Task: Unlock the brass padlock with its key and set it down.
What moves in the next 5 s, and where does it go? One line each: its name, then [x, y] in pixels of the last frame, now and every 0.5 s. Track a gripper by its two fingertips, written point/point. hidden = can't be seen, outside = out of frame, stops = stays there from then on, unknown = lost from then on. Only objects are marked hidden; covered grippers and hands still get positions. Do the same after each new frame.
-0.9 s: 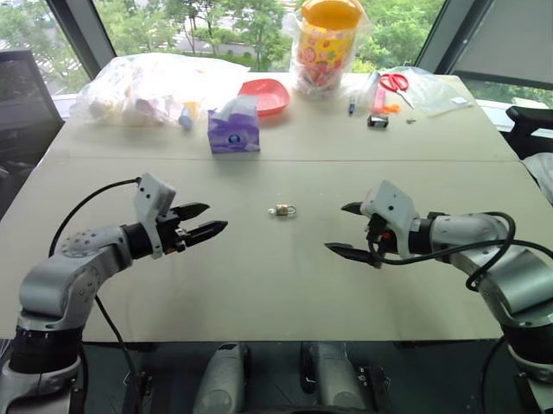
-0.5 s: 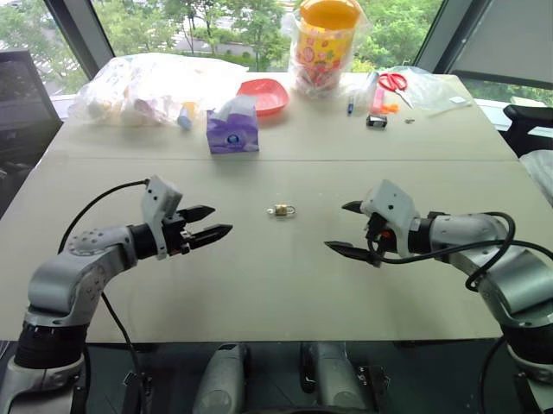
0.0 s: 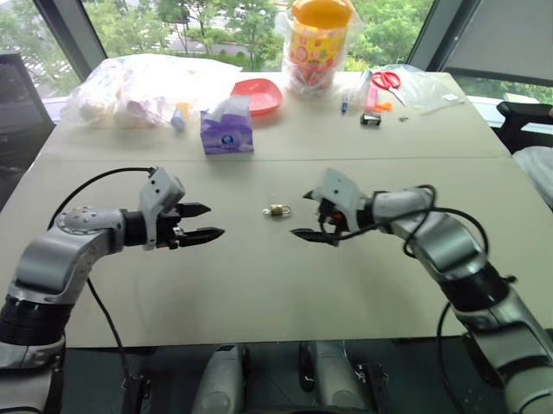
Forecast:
brass padlock: [280, 210] [277, 211] [276, 204] [276, 176] [275, 172] [271, 178] [271, 180] [271, 183] [270, 180] [270, 171] [271, 166]
small silver key: [267, 211] [264, 212] [263, 204] [262, 176] [261, 172] [258, 176] [258, 179] [258, 181] [256, 179] [256, 169] [257, 166]
left gripper: [225, 231]/[211, 209] [226, 238]/[211, 215] [229, 224]/[215, 206] [248, 173]/[241, 167] [258, 173]/[256, 169] [262, 174]/[262, 171] [262, 178]/[261, 173] [262, 181]/[260, 176] [260, 178]/[258, 173] [259, 163]/[256, 158] [261, 163]/[256, 154]
right gripper: [289, 231]/[302, 197] [275, 223]/[282, 202] [268, 210]/[272, 197] [268, 182]/[270, 169] [267, 179]/[269, 165] [263, 184]/[265, 169] [263, 186]/[266, 172] [263, 188]/[266, 174] [262, 186]/[265, 172] [262, 177]/[264, 162] [263, 173]/[265, 156]

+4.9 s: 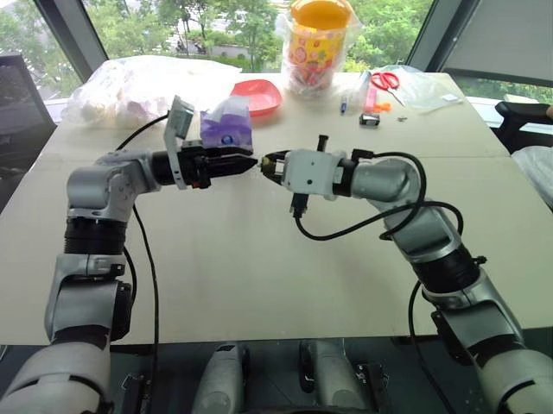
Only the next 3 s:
brass padlock: [270, 166] [271, 166] [272, 166] [272, 170] [271, 175] [272, 182] [276, 182]
left gripper: [258, 161]/[253, 153] [274, 169]/[269, 161] [276, 169]/[270, 161] [274, 172]/[269, 165] [273, 177]/[267, 168] [272, 181]/[267, 173] [276, 181]/[271, 173]
right gripper: [263, 173]/[265, 156] [263, 173]/[264, 156] [263, 186]/[268, 146] [270, 177]/[286, 138] [276, 172]/[300, 133] [279, 185]/[302, 153] [318, 205]/[338, 169]

